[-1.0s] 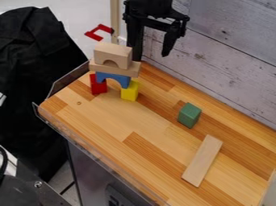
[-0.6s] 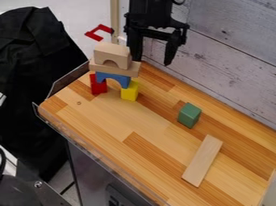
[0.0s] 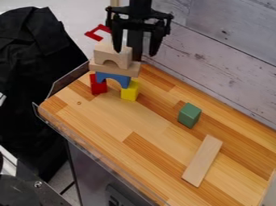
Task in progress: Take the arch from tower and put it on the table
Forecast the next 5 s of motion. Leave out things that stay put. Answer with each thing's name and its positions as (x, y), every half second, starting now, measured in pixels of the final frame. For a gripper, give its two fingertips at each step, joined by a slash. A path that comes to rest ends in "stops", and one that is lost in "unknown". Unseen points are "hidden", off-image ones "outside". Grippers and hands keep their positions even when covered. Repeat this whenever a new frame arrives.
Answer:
wooden arch block: (113, 55) (113, 55) (113, 55) (113, 55) (113, 56) (114, 59) (128, 60) (145, 60) (162, 61) (165, 88) (168, 116)
black robot gripper: (118, 52)/(152, 56) (119, 47)/(149, 43) (111, 50)/(137, 42) (105, 52)/(127, 42) (103, 58)/(123, 48) (103, 69)/(120, 58) (117, 71)/(134, 61) (133, 72)/(152, 61) (149, 72)/(170, 62) (151, 99)/(175, 91) (153, 126)/(180, 119)

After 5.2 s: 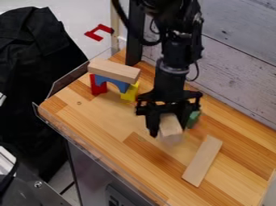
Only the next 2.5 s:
wooden arch block: (169, 126) (165, 129) (166, 131) stops
black robot gripper: (154, 136)/(182, 131) (149, 135)/(175, 138) (151, 138)/(180, 140) (154, 132)/(186, 132) (159, 86)/(196, 89) (136, 63)/(172, 70)

